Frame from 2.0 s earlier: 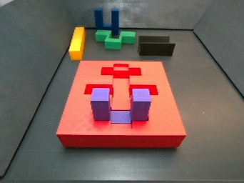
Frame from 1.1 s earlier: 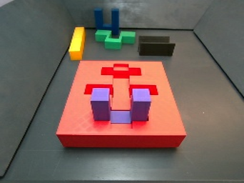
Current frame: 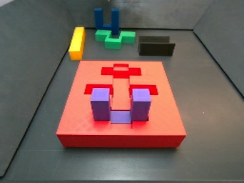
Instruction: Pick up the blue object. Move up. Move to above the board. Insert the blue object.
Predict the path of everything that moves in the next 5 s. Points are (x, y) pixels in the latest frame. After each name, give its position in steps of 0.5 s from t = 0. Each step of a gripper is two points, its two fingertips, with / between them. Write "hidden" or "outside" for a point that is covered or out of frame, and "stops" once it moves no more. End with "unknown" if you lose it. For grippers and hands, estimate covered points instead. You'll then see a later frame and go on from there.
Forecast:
blue U-shaped block: (107, 22) (107, 22) (107, 22) (107, 22) (108, 21) (109, 20) (110, 20) (112, 20) (111, 5) hidden hidden
gripper: (130, 1)/outside (127, 4)/(107, 2) (127, 11)/(108, 9) (126, 13)/(107, 11) (120, 17)/(112, 16) (121, 16)/(113, 15) (123, 15)/(114, 15) (124, 16)/(115, 15) outside outside outside

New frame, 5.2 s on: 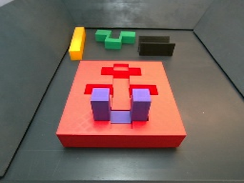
blue U-shaped block: hidden hidden hidden (104, 1) (124, 7) (118, 17) (112, 23) (114, 26) (129, 25) (134, 33) (128, 42)
gripper: outside outside outside outside outside (145, 2)/(126, 2) (139, 12)/(120, 11) (142, 13)/(122, 15) (155, 14)/(136, 16) (162, 23)/(144, 25) (153, 31)/(135, 32)

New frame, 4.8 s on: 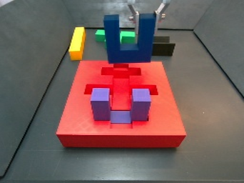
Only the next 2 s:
blue U-shaped block: (130, 39) (126, 45) (125, 49) (123, 50) (122, 59)
gripper: (154, 30)/(137, 31) (150, 36)/(133, 36) (148, 41)/(132, 42) (146, 43)/(130, 44) (144, 53)/(129, 53)

